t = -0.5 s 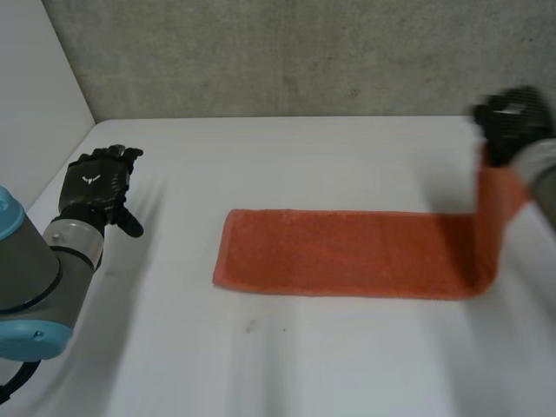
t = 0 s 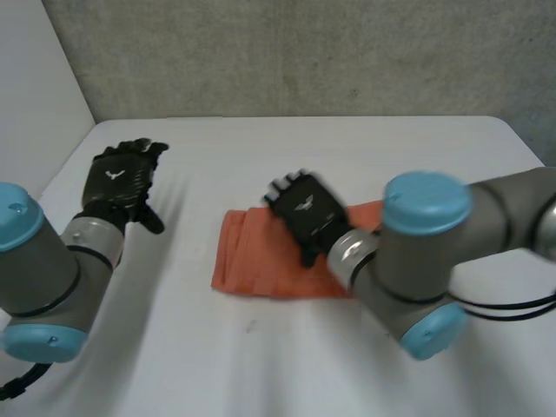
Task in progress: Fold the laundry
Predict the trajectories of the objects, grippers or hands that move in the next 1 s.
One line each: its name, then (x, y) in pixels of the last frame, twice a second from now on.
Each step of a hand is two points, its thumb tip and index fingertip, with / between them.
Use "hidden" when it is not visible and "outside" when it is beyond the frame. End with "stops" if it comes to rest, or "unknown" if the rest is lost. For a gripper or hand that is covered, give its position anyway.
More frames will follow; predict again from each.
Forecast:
orange towel: (311, 251) (320, 252) (268, 255)
left robot hand: (161, 229)/(167, 146) (259, 250)/(278, 169) (174, 226)/(169, 138)
right robot hand: (307, 263)/(267, 199) (412, 285)/(405, 262) (248, 314)/(207, 272)

